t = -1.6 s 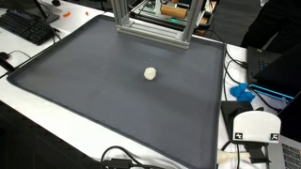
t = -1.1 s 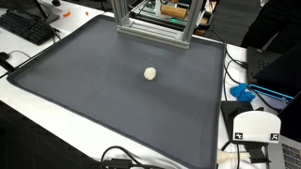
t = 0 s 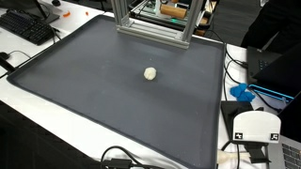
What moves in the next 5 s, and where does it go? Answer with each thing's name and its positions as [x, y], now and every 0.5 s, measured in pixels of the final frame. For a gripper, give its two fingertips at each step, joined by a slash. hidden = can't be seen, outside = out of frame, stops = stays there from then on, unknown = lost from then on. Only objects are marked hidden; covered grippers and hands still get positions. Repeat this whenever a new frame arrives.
wooden dough roller: [174, 9] [175, 3] [176, 2] [176, 5] [176, 9] [176, 16] [168, 34] [158, 52] [156, 61] stops
black robot gripper: outside outside outside outside outside outside outside [152, 18]/[176, 24] [148, 31]/[172, 37] [146, 34]/[168, 41] [146, 34]/[167, 41]

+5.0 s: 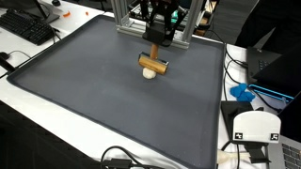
wooden dough roller: [153, 61] [153, 62] [150, 66] [149, 68] [148, 69] [148, 70] [151, 68] [153, 66] [155, 64] stops
black robot gripper: [146, 34]/[167, 41] [145, 35]/[167, 42] [143, 38]/[164, 46] [143, 39]/[163, 47] [143, 40]/[163, 49] [144, 41]/[163, 50] [146, 40]/[165, 48] [148, 39]/[167, 47] [149, 38]/[169, 45] [148, 37]/[170, 44] [146, 38]/[168, 43]

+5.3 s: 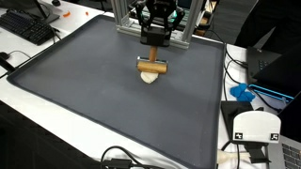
wooden dough roller: [152, 63] [154, 64] [154, 66] [155, 69] [157, 74] [156, 75] [155, 70] [155, 63] [156, 64] [156, 66] [149, 68]
black robot gripper: [143, 39]/[167, 42] [144, 41]/[168, 42] [145, 44]/[168, 43] [146, 47]/[169, 45] [148, 50]/[172, 50] [148, 49]/[172, 53] [148, 43]/[170, 48] [148, 34]/[168, 42] [150, 36]/[167, 45] [152, 40]/[167, 49] [147, 40]/[161, 49]

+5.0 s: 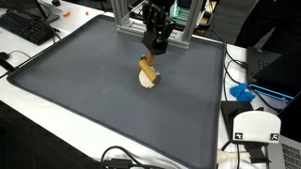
wooden dough roller: [149, 68] [143, 70] [145, 70] [154, 69] [160, 66] [163, 65] [161, 63] [157, 62] [156, 64] [156, 65] [158, 69]
black robot gripper: [147, 40]/[161, 49] [141, 42]/[154, 51] [143, 43]/[157, 52] [150, 41]/[165, 50] [155, 41]/[172, 48] [156, 41]/[176, 48] [153, 40]/[175, 45] [149, 40]/[172, 41] [148, 43]/[171, 43] [148, 45]/[170, 44] [150, 48]/[173, 47]

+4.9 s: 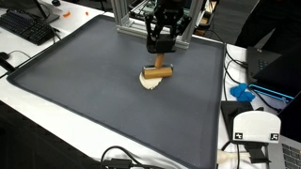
wooden dough roller: [158, 69] [160, 73] [161, 78] [161, 80] [160, 83] [158, 71] [156, 60] [155, 48] [159, 31] [162, 16] [165, 12]
black robot gripper: [150, 48]/[173, 46] [152, 50]/[176, 50] [153, 54]/[178, 55] [153, 55]/[178, 57] [151, 55]/[176, 58] [150, 41]/[176, 44] [148, 27]/[176, 31] [147, 15]/[176, 20] outside outside outside

